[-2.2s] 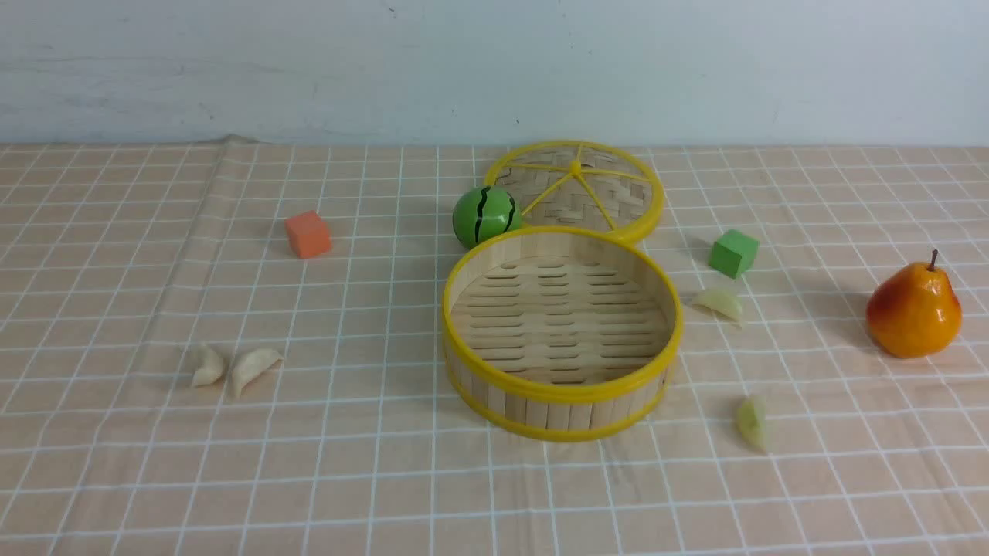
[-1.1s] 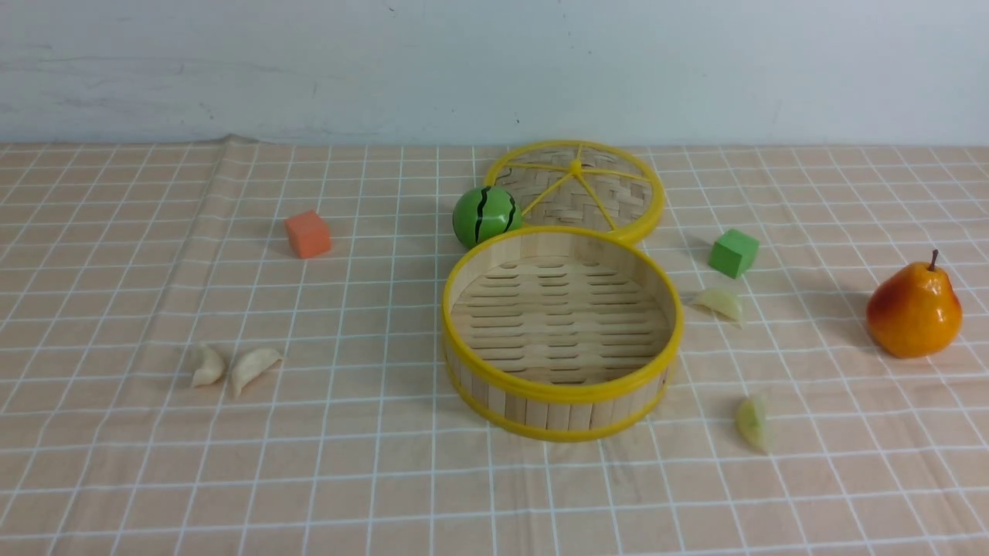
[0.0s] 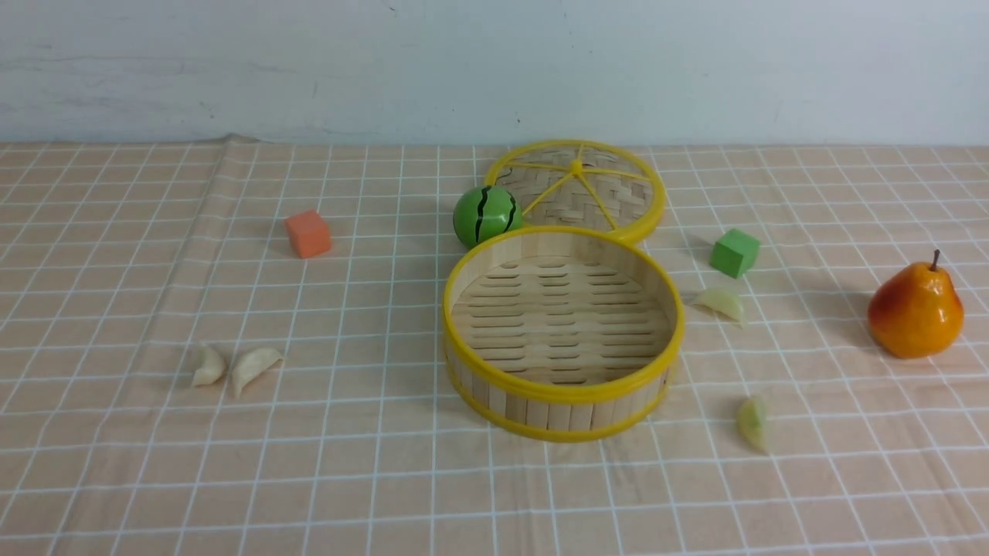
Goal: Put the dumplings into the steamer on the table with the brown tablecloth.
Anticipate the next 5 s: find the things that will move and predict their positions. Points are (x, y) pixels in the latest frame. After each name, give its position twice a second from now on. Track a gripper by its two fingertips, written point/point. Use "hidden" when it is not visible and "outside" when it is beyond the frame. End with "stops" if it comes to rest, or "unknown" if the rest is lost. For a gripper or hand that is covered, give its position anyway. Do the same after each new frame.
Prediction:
white dumpling: (255, 368) (255, 368) (255, 368) (255, 368) (256, 370) (366, 316) (478, 271) (521, 298) stops
robot's left gripper: outside outside (107, 255)/(107, 255) (259, 314)/(284, 312) (240, 360)/(295, 362) (292, 355)/(329, 350) (511, 241)/(542, 242) (514, 265)/(558, 274) (216, 296)/(262, 305) (201, 363)/(237, 370) (194, 354)/(236, 357)
robot's right gripper: outside outside (973, 394)/(975, 394) (888, 409)/(891, 409) (883, 397)/(887, 396) (881, 391)/(886, 389) (872, 387)/(880, 384) (848, 410)/(858, 407) (821, 442)/(832, 440) stops

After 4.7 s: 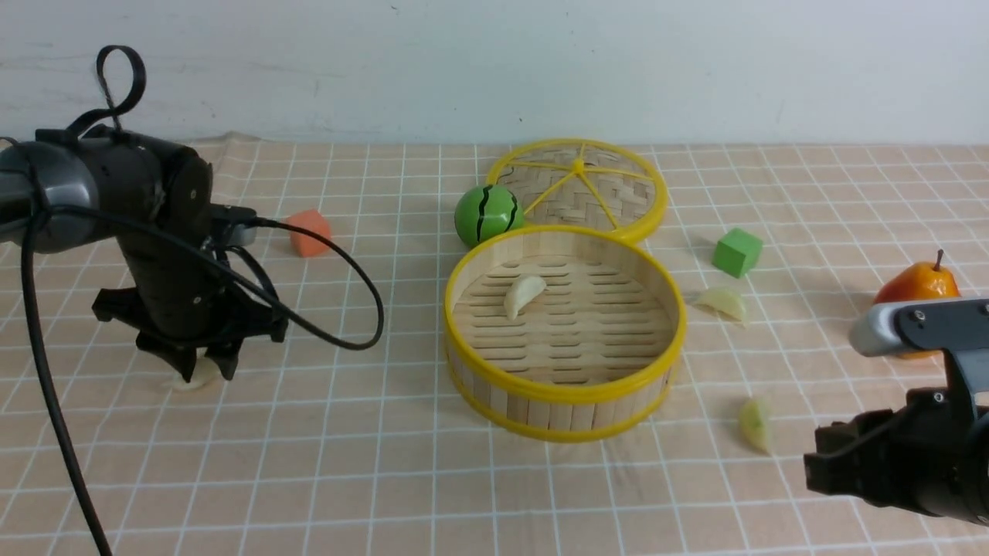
white dumpling: (196, 374) (201, 370) (210, 372) (301, 365) (508, 340) (552, 360) (561, 365) stops
pale green dumpling: (720, 304) (720, 304) (720, 304) (720, 304) (720, 304) (720, 304) (720, 304) (720, 304) (684, 292) (639, 276) (600, 292)
robot's left gripper: (197, 365)/(234, 369) (197, 341)/(242, 344) (203, 363)/(237, 369) (300, 304)/(321, 304) (519, 318)/(539, 322) (510, 310)/(559, 318) (289, 52)/(289, 52) outside outside outside outside
robot's right gripper: (815, 444)/(830, 442) (814, 444)/(830, 441) (813, 444)/(831, 441) (812, 444)/(832, 441) (800, 461)/(821, 460) (800, 470)/(823, 469) (802, 506)/(824, 497) (750, 325)/(791, 316) (701, 317)/(734, 305) (680, 222)/(703, 216) (580, 293)/(608, 282)

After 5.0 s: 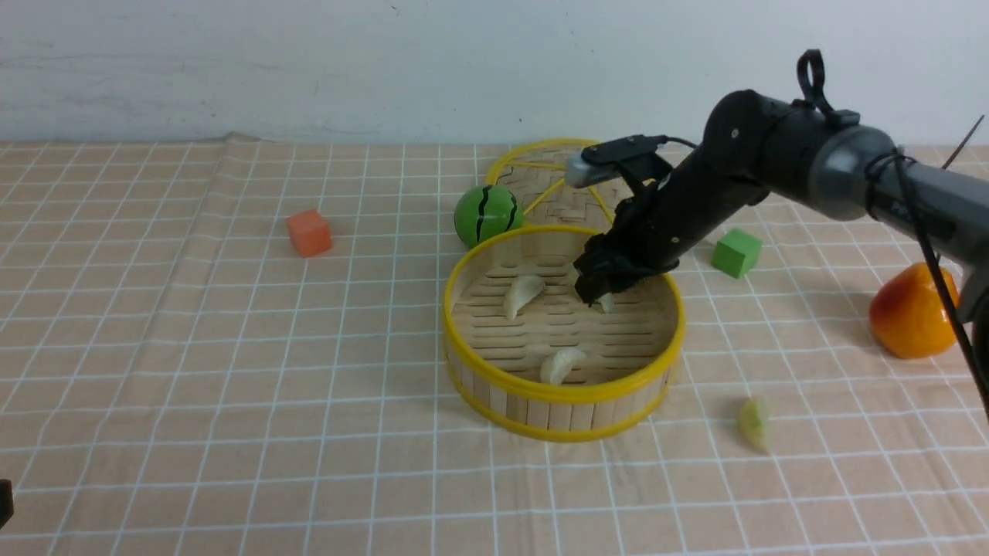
pale green dumpling: (753, 423) (753, 423) (757, 426) hidden hidden (598, 335) stops
robot's right gripper: (580, 293)/(608, 282) (686, 263)/(740, 246) (738, 447)/(798, 438) (750, 427)/(769, 423) (619, 300)/(635, 294) (578, 311)/(630, 297) (755, 105)/(777, 95) outside outside outside outside

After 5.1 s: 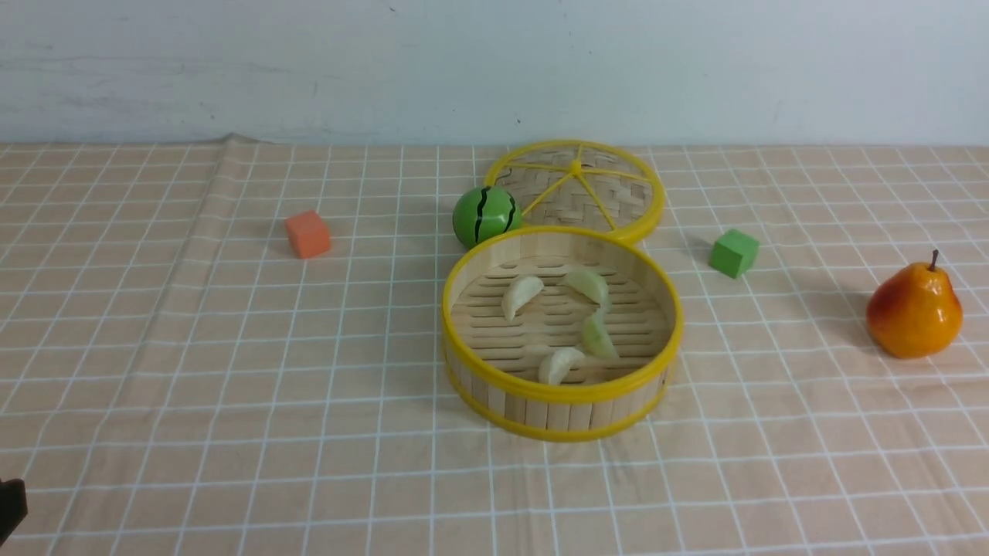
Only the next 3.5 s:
robot's left gripper: outside/(11, 499) outside/(12, 499) outside outside outside outside stops

